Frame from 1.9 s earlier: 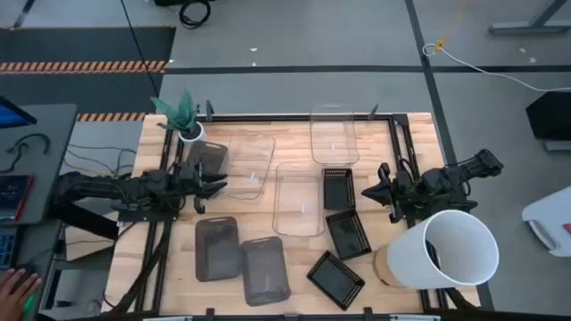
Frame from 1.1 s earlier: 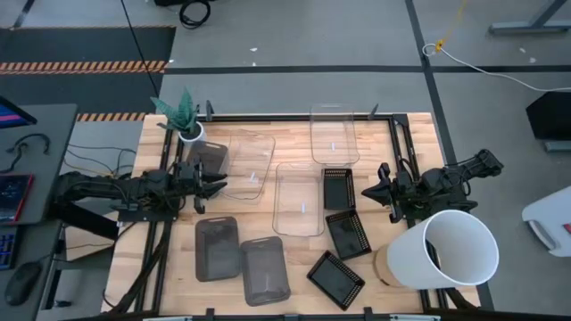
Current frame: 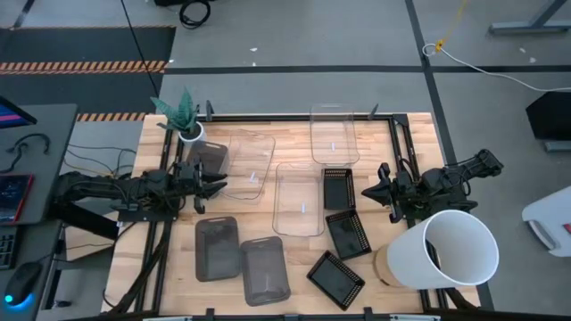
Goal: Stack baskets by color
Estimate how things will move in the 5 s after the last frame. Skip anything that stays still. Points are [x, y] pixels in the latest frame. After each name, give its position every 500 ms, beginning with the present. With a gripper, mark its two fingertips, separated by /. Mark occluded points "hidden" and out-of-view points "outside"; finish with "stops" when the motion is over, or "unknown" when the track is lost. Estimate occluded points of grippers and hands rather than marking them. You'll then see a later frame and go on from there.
robot's right gripper: [361, 193]/[361, 192] [363, 191]/[363, 190] [378, 167]/[378, 166] [367, 191]/[367, 191] [349, 203]/[349, 203] [338, 215]/[337, 214] [317, 230]/[317, 228] [297, 237]/[297, 226] [292, 241]/[292, 230] [297, 236]/[297, 234] [297, 234]/[297, 234]

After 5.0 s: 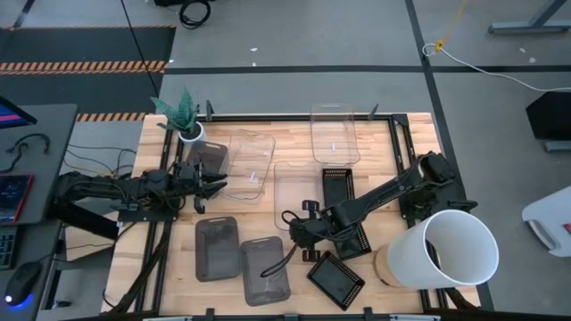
clear plastic basket: [298, 199] [311, 173] [324, 148] [337, 122] [337, 132] [337, 139] [337, 142] stops
black mesh basket: [339, 189] [339, 189] [339, 190] [339, 190] [341, 197] [343, 201] stops
black mesh basket: [348, 235] [348, 235] [348, 235] [348, 235] [352, 241] [355, 245] stops
robot's right gripper: [297, 234]/[297, 234] [301, 229]/[301, 229] [321, 196]/[321, 196] [334, 162]/[334, 162] [340, 166]/[340, 166] [339, 173]/[338, 170] [340, 170]/[341, 159] [333, 199]/[336, 188] [331, 210]/[335, 200] [329, 217]/[332, 207] [343, 241]/[344, 230]

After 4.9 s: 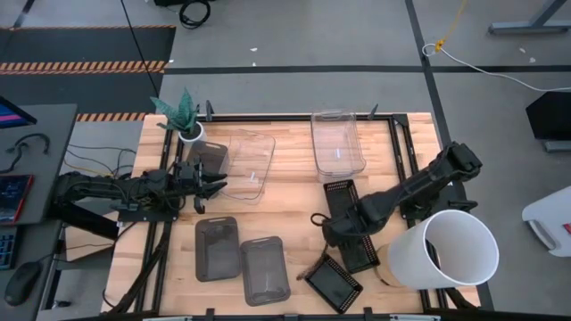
black mesh basket: [344, 203] [344, 203] [344, 203] [342, 203] [342, 203] [341, 203] [341, 203] [341, 204] [341, 208] [340, 216] [340, 218]
black mesh basket: [356, 247] [356, 247] [356, 247] [355, 250] [352, 244] [348, 230] [345, 215] [342, 205] [341, 207] [340, 215] [340, 218]
robot's right gripper: [338, 241]/[336, 230] [365, 235]/[368, 224] [364, 238]/[368, 229] [361, 239]/[366, 232] [359, 244]/[359, 244] [355, 236]/[355, 236] [354, 207]/[354, 207] [349, 190]/[349, 190] [355, 200]/[355, 200] [355, 213]/[356, 213] [351, 216]/[358, 217]

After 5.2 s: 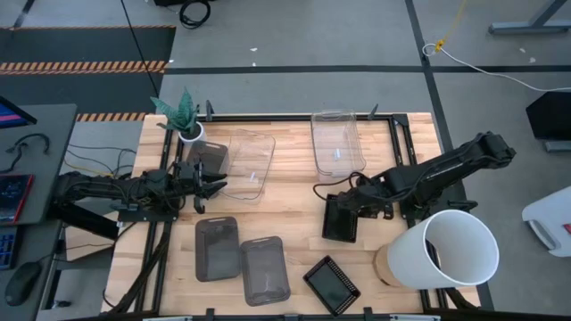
black mesh basket: [331, 285] [331, 285] [331, 285] [331, 285] [331, 285] [331, 285] [331, 285] [330, 286] [328, 286] [330, 277] [333, 258]
robot's right gripper: [350, 215]/[357, 217] [307, 229]/[312, 229] [302, 263]/[306, 259] [310, 281]/[310, 277] [315, 270]/[314, 266] [317, 270]/[315, 263] [316, 275]/[312, 264] [317, 272]/[314, 266] [316, 271]/[316, 270] [319, 260]/[319, 260] [324, 228]/[324, 227]

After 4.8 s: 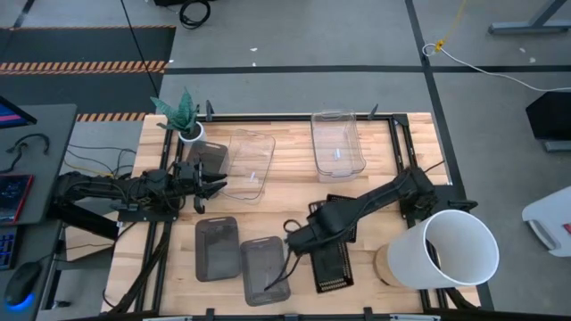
black mesh basket: [340, 218] [340, 219] [341, 220] [341, 220] [335, 226] [328, 236] stops
black mesh basket: [340, 218] [340, 218] [341, 219] [341, 219] [335, 226] [328, 235] stops
black mesh basket: [331, 264] [335, 249] [339, 234] [344, 219] [335, 226] [328, 235] stops
robot's right gripper: [325, 240]/[325, 240] [333, 215]/[333, 215] [351, 195]/[351, 195] [346, 198]/[346, 198] [338, 204]/[338, 204] [334, 216]/[334, 215] [335, 225]/[336, 223] [325, 212]/[329, 202] [326, 210]/[329, 199] [328, 194]/[330, 183] [346, 188]/[347, 177]

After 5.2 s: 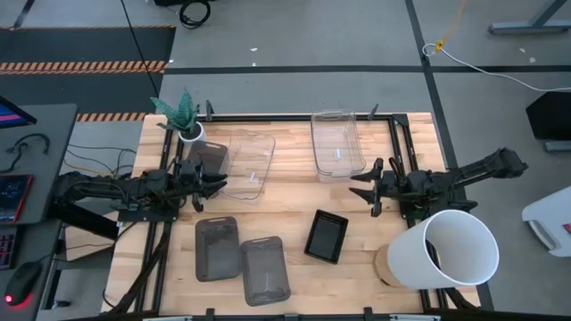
clear plastic basket: [247, 166] [247, 166] [247, 166] [247, 166] [247, 166] [247, 166] [247, 166] [248, 165] [257, 151] [282, 119] [312, 103]
robot's left gripper: [227, 177]/[228, 183] [230, 189]/[229, 195] [236, 206]/[235, 212] [236, 201]/[237, 208] [242, 189]/[243, 196] [240, 189]/[241, 202] [242, 192]/[241, 202] [245, 199]/[245, 202] [260, 196]/[260, 197] [304, 153]/[304, 154] [339, 136]/[339, 137]

